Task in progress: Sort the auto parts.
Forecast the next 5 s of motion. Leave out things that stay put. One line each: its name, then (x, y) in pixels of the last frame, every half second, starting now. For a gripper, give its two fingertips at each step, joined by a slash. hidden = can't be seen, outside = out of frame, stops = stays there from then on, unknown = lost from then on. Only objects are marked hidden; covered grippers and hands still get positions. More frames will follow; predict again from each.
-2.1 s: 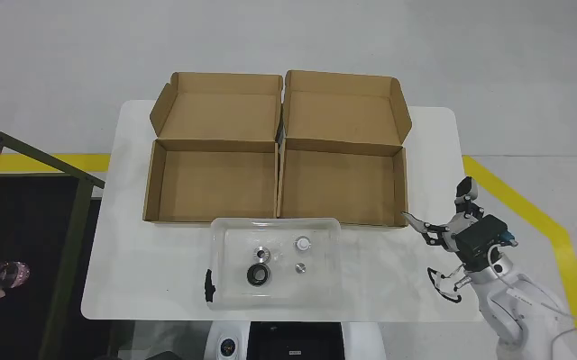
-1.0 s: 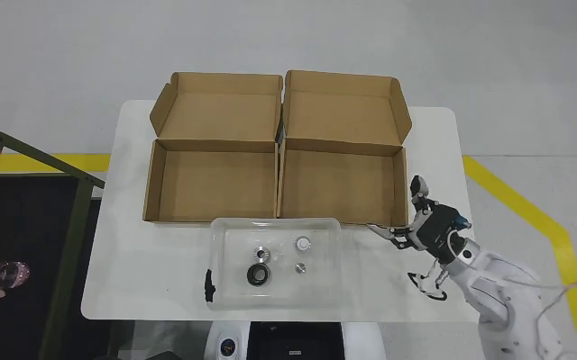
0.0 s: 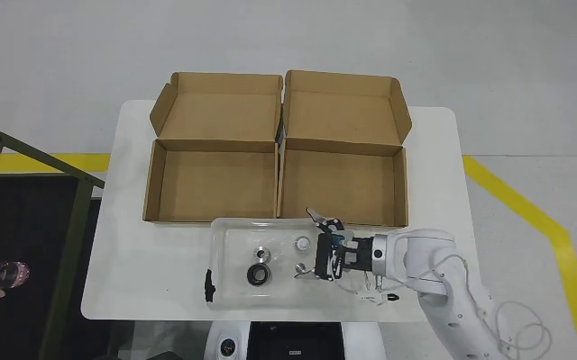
white plastic bottle: (303, 244) (303, 244) (303, 244) (303, 244) (301, 245) (290, 247) (277, 240) (282, 211) (292, 187) (304, 171) (313, 164)
robot's right gripper: (297, 280)/(305, 212) (293, 292)/(297, 226) (295, 286)/(302, 223) (294, 268)/(300, 228) (294, 254)/(297, 236) (280, 261)/(282, 241) (270, 252)/(272, 229) (274, 224)/(278, 198) (284, 198)/(291, 174) (293, 181)/(300, 160) (311, 168)/(319, 151)

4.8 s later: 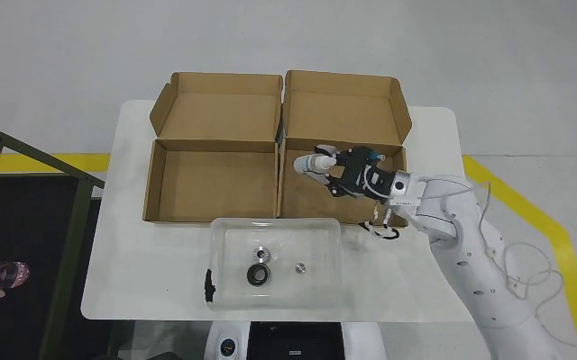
robot's right gripper: (306, 171)/(313, 153) (308, 169)/(314, 154) (300, 169)/(306, 154) (299, 171)/(306, 155) (297, 182)/(318, 131) (292, 222)/(309, 158) (294, 263)/(301, 194) (297, 290)/(296, 224) (301, 296)/(299, 235) (299, 287)/(294, 242) (296, 280)/(293, 259)

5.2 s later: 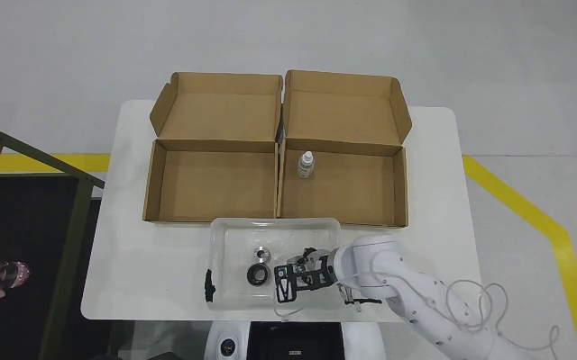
small silver-capped vial: (298, 268) (286, 264) (272, 250) (275, 225) (294, 198) (307, 185) (320, 177) (328, 173) stops
robot's right gripper: (295, 273)/(294, 265) (282, 269)/(281, 260) (269, 256)/(268, 247) (269, 229)/(269, 219) (288, 201)/(289, 192) (301, 188)/(303, 180) (313, 182)/(315, 175) (322, 173)/(323, 166) (322, 175)/(324, 169) (319, 180)/(327, 155) (320, 191)/(327, 162)

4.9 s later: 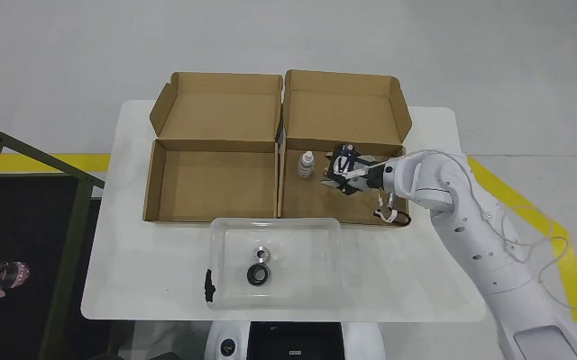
silver metal cylinder: (261, 255) (261, 255) (261, 255) (261, 255) (261, 255) (261, 255) (261, 254) (259, 253) (254, 250) (253, 242) (263, 225)
robot's right gripper: (321, 185)/(329, 158) (304, 217)/(309, 184) (277, 257)/(276, 222) (269, 265)/(267, 232) (270, 267)/(268, 237) (265, 267)/(263, 238) (261, 266)/(259, 238) (256, 260)/(255, 245) (251, 259)/(250, 243) (247, 253)/(246, 236) (255, 233)/(256, 213)

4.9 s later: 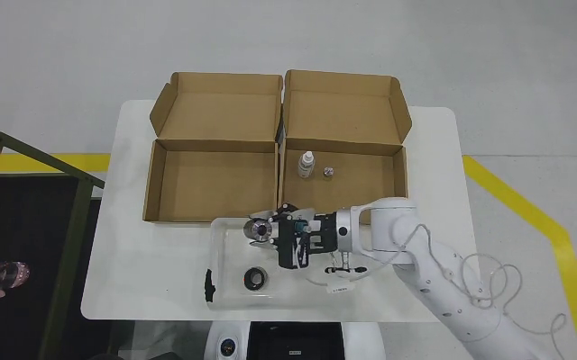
silver metal cylinder: (258, 229) (284, 208) (300, 193) (288, 187) (269, 177) (260, 173) (258, 171) stops
robot's right gripper: (252, 240)/(252, 220) (276, 213)/(279, 193) (291, 202)/(296, 181) (282, 194)/(286, 174) (261, 187)/(264, 169) (253, 179)/(255, 164) (252, 175)/(253, 161) (252, 175)/(253, 162) (254, 176)/(255, 162) (250, 179)/(251, 154) (231, 185)/(232, 152)

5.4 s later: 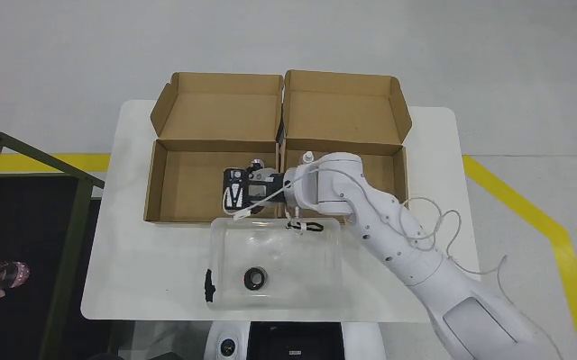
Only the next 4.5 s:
black ring bearing: (255, 279) (255, 279) (255, 279) (255, 279) (255, 279) (255, 279) (249, 279) (244, 270) (243, 258) (248, 232)
robot's right gripper: (228, 208)/(230, 171) (239, 242)/(239, 195) (251, 268)/(248, 220) (256, 290)/(251, 244) (261, 296)/(254, 252) (257, 297)/(250, 254) (250, 291)/(244, 266) (245, 285)/(240, 258) (242, 272)/(238, 243) (245, 248)/(244, 216)

